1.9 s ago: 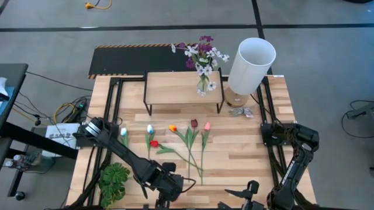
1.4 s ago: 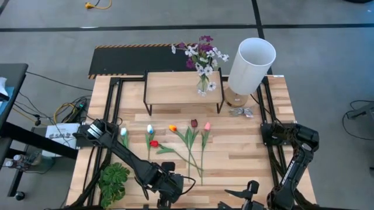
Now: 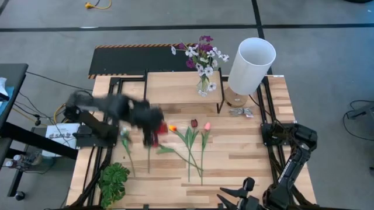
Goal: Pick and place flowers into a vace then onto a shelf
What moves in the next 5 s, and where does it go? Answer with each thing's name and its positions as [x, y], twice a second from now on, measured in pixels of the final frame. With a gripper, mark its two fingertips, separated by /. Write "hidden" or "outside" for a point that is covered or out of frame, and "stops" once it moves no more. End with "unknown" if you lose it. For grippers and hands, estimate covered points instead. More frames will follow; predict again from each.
red glass vase: [160, 128] [158, 101] [159, 87] stops
robot's left gripper: [156, 126]/[156, 127] [155, 84]/[156, 85] [158, 83]/[158, 83] [159, 81]/[160, 84] [158, 76]/[160, 80] [148, 75]/[150, 78] [141, 111]/[142, 115] [157, 122]/[158, 125] stops
robot's right gripper: [217, 194]/[219, 188] [206, 178]/[209, 173] [204, 177]/[207, 172] [205, 178]/[208, 174] [207, 179]/[209, 174] [195, 179]/[197, 174] [199, 163]/[202, 160] [205, 147]/[210, 146] [198, 148]/[206, 147] [199, 145]/[205, 145] [201, 148]/[207, 147]

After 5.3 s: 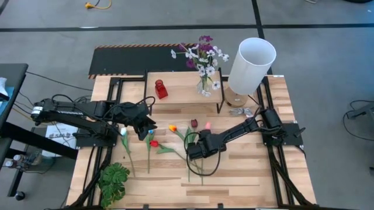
pink tulip: [204, 148] [204, 143] [203, 132] [196, 127] [191, 125] [186, 121] [173, 104] [159, 87] [153, 64] [148, 49] [144, 49]
robot's left gripper: [156, 124]/[157, 127] [160, 124]/[160, 127] [172, 121]/[171, 125] [185, 123]/[183, 127] [186, 122]/[184, 126] [186, 122]/[184, 125] [185, 123]/[185, 123] [167, 99]/[167, 99] [152, 54]/[152, 54] [145, 48]/[145, 48] [145, 50]/[145, 50]
robot's right gripper: [203, 146]/[206, 146] [202, 142]/[203, 142] [201, 132]/[201, 132] [192, 128]/[192, 128] [187, 126]/[187, 126] [185, 125]/[185, 125] [185, 129]/[187, 127] [200, 149]/[206, 143] [204, 148]/[210, 142] stops

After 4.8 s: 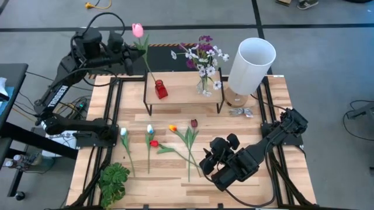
pink tulip: [144, 50] [144, 48] [152, 56] [158, 60] [159, 59] stops
robot's left gripper: [145, 51]/[145, 51] [146, 50]/[146, 50] [154, 58]/[154, 58] [159, 61]/[159, 61] [157, 63]/[159, 66] [145, 75]/[147, 79] [127, 85]/[128, 90] [132, 93]/[133, 97] [135, 100]/[137, 104] stops
robot's right gripper: [204, 149]/[210, 143] [204, 149]/[210, 143] [204, 147]/[210, 142] [204, 147]/[210, 142] [205, 148]/[211, 144] [202, 149]/[208, 146] [189, 153]/[195, 150] [186, 150]/[192, 147] [185, 149]/[190, 146] [187, 148]/[190, 147] [191, 147]/[191, 147]

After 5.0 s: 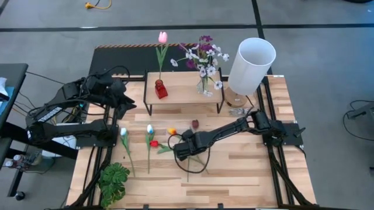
yellow-orange tulip: [188, 146] [187, 133] [175, 118] [164, 113] [164, 117] [167, 120] [159, 116] [153, 112] [145, 95] [138, 68] [142, 61]
robot's left gripper: [135, 102]/[136, 106] [146, 109]/[146, 113] [156, 109]/[154, 113] [163, 108]/[161, 113] [167, 108]/[165, 113] [167, 113]/[164, 118] [167, 117]/[166, 121] [166, 117]/[166, 118] [152, 94]/[152, 94] [150, 62]/[150, 62] [152, 56]/[152, 56]
robot's right gripper: [191, 147]/[191, 147] [191, 138]/[191, 138] [180, 120]/[180, 120] [168, 113]/[168, 113] [166, 117]/[166, 117] [166, 117]/[166, 117] [166, 118]/[166, 118] [171, 120]/[171, 120] [193, 137]/[193, 137] [195, 138]/[195, 138] [195, 138]/[195, 138]

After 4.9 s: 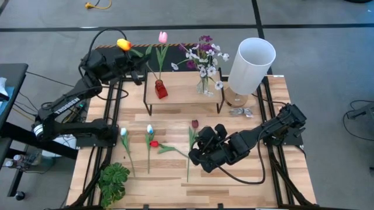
yellow-orange tulip: [140, 60] [147, 64] [149, 63] [151, 63] [154, 61] [157, 60] [160, 59] stops
robot's left gripper: [151, 54]/[151, 54] [157, 61]/[157, 61] [163, 62]/[163, 63] [160, 65]/[162, 68] [148, 61]/[152, 66] [134, 65]/[138, 70] [129, 81]/[132, 85] [129, 82]/[132, 86] [129, 82]/[132, 86] [131, 90]/[133, 95] [131, 96]/[133, 100]
robot's right gripper: [195, 138]/[195, 138] [196, 139]/[196, 139] [196, 141]/[196, 141] [196, 142]/[196, 142] [196, 143]/[196, 143] [204, 143]/[204, 143] [191, 148]/[196, 147] [187, 150]/[194, 148] [188, 146]/[192, 145] [189, 144]/[189, 144] [191, 143]/[191, 143]

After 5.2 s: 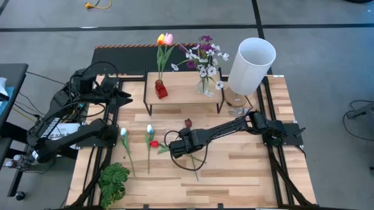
dark burgundy tulip: [191, 146] [188, 144] [186, 143] [183, 141] [169, 126] [154, 111] [142, 98] [141, 98] [139, 96] [134, 83] [138, 68]
robot's left gripper: [131, 95]/[133, 100] [131, 95]/[133, 100] [131, 95]/[133, 100] [131, 97]/[133, 101] [131, 104]/[131, 109] [136, 96]/[134, 101] [138, 93]/[135, 98] [145, 95]/[142, 100] [143, 95]/[143, 96] [139, 85]/[139, 85] [143, 58]/[143, 58]
robot's right gripper: [186, 146]/[190, 145] [186, 148]/[194, 145] [187, 147]/[190, 146] [183, 142]/[183, 142] [175, 134]/[175, 134] [157, 107]/[157, 107] [144, 102]/[144, 102] [142, 103]/[142, 103] [144, 104]/[144, 104] [164, 127]/[169, 119] [187, 146]/[194, 139]

